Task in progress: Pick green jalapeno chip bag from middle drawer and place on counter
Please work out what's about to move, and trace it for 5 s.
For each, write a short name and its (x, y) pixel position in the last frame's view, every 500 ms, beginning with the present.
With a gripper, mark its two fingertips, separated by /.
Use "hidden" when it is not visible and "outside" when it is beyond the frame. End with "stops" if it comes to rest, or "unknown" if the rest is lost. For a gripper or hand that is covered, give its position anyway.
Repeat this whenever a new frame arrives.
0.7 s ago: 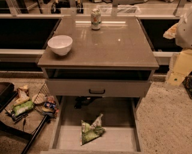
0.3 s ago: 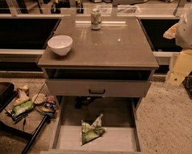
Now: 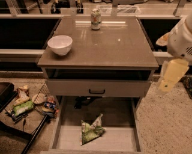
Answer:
green jalapeno chip bag: (91, 130) (91, 130) (91, 130) (91, 130) (91, 130) (91, 130) (91, 130) (91, 130) (91, 131) (90, 132) (96, 123)
robot gripper: (161, 93)/(157, 43) (135, 114)/(135, 68) (119, 124)/(120, 83) (108, 126)/(109, 89) (105, 124)/(106, 88) (104, 127)/(105, 91) (101, 137)/(99, 103) (98, 139)/(94, 107) (96, 137)/(92, 117) (94, 133)/(92, 127) (98, 123)/(97, 118)

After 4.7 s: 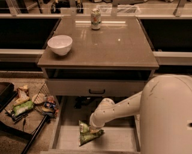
green jalapeno chip bag: (90, 132) (99, 119) (109, 106) (115, 98) (114, 99) (115, 98) (122, 93) (131, 86) (132, 68) (129, 43) (125, 33)
robot gripper: (93, 133)/(92, 128) (100, 118)/(99, 114) (108, 103)/(107, 99) (113, 93)/(112, 90) (112, 94)/(112, 91) (116, 94)/(114, 90) (126, 88)/(124, 83) (138, 81)/(134, 76) (138, 62)/(135, 57) (132, 38)/(130, 33) (126, 29)/(125, 23)

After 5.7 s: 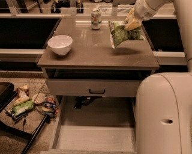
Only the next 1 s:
green jalapeno chip bag: (124, 32) (124, 36) (123, 43)
robot gripper: (125, 29)/(124, 23) (125, 33)/(124, 20) (128, 42)/(125, 8)

